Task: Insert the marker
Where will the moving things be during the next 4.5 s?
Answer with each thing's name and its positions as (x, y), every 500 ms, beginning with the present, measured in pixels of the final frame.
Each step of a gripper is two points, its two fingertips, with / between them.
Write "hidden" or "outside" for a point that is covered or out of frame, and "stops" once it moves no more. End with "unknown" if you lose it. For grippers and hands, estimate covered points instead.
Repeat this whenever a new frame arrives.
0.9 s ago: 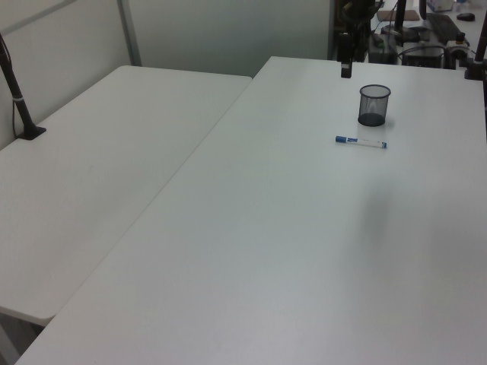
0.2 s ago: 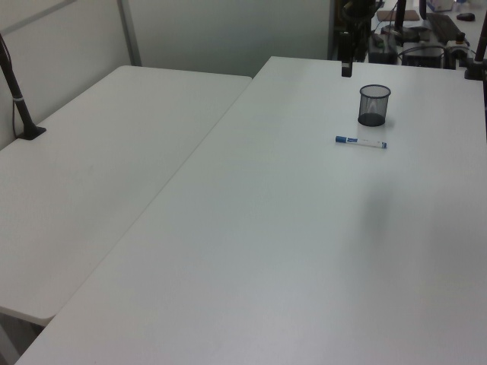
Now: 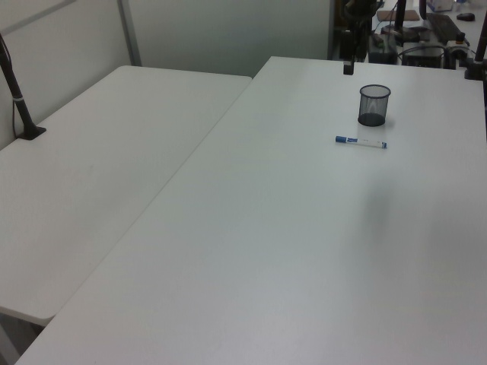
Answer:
blue and white marker: (361, 142) (361, 142) (361, 142) (361, 142) (361, 142) (358, 142) (355, 99) (360, 70) (362, 79) (370, 99)
gripper: (361, 58)/(349, 73) (374, 56)/(366, 70) (360, 96)/(352, 111) (351, 123)/(345, 136) (348, 140)/(346, 144) (346, 140)/(344, 143) (339, 96)/(337, 99) (351, 62)/(348, 64) (353, 71)/(349, 73) (361, 68)/(349, 77)

